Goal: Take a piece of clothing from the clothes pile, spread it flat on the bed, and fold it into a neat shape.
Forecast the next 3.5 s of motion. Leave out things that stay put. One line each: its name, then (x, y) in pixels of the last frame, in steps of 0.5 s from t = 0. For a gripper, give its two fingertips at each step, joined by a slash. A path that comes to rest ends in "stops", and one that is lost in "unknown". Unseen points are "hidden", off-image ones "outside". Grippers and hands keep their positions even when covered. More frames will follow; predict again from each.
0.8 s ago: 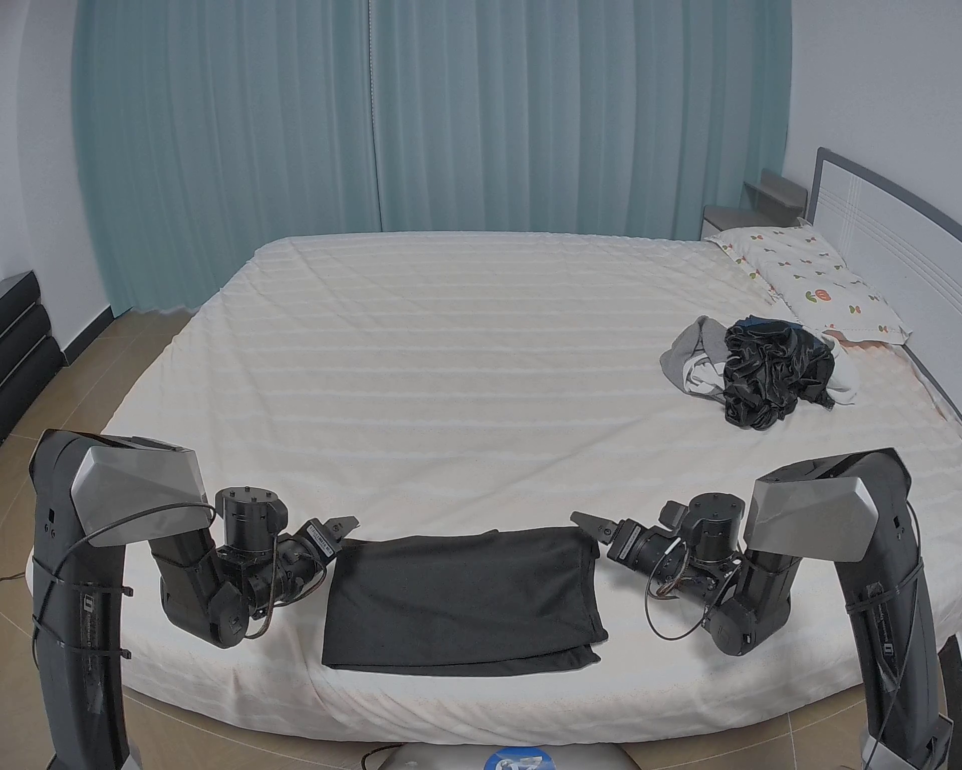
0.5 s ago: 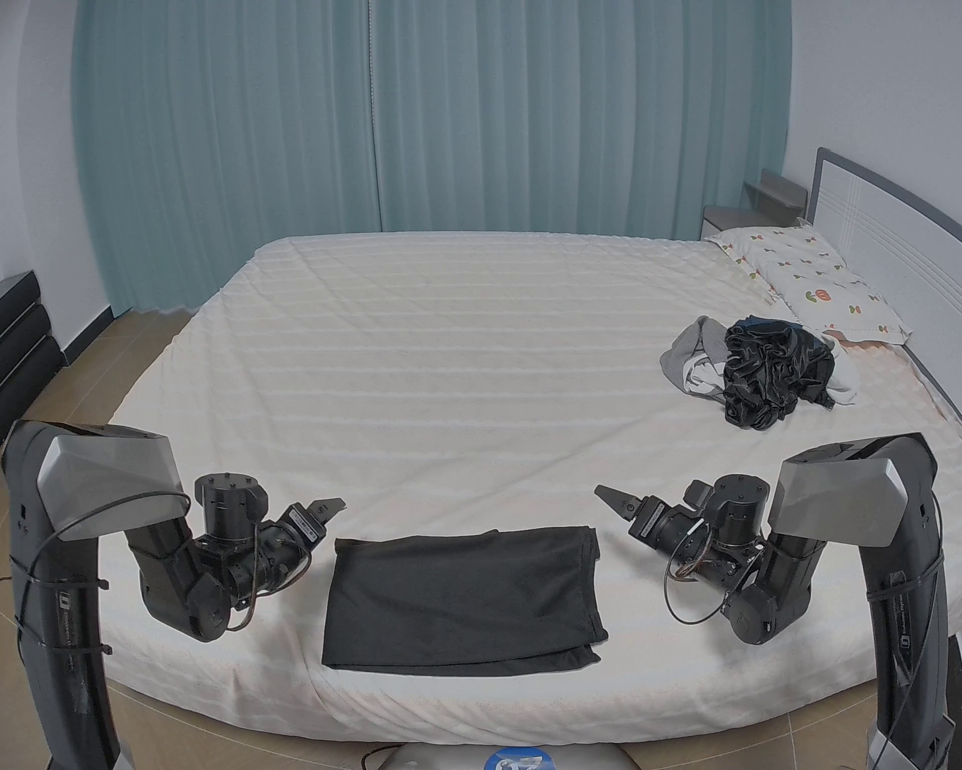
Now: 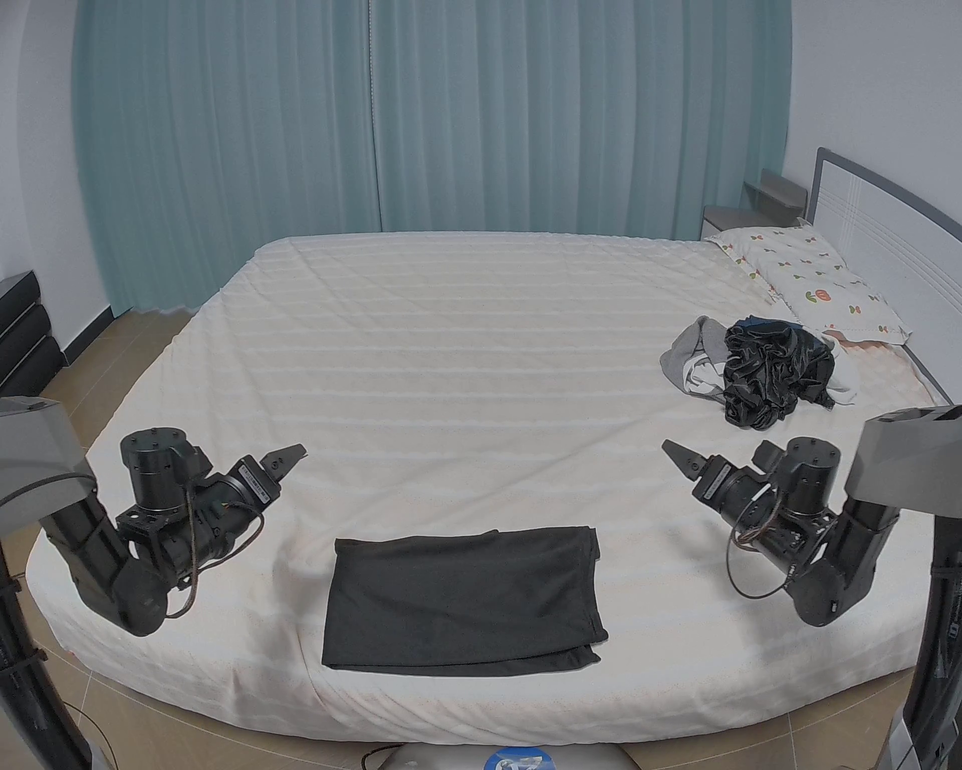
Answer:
robot's left gripper: (250, 488)/(294, 446) (155, 457)/(207, 430) (88, 501)/(145, 499) (45, 576)/(111, 613) (25, 613)/(98, 665) (45, 634)/(116, 681) (55, 645)/(125, 688) (55, 644)/(124, 688)
robot's right gripper: (680, 436)/(720, 463) (786, 447)/(835, 453) (872, 537)/(923, 516) (898, 647)/(954, 603) (930, 643)/outside (912, 644)/outside (909, 646)/(951, 610) (897, 656)/(949, 618)

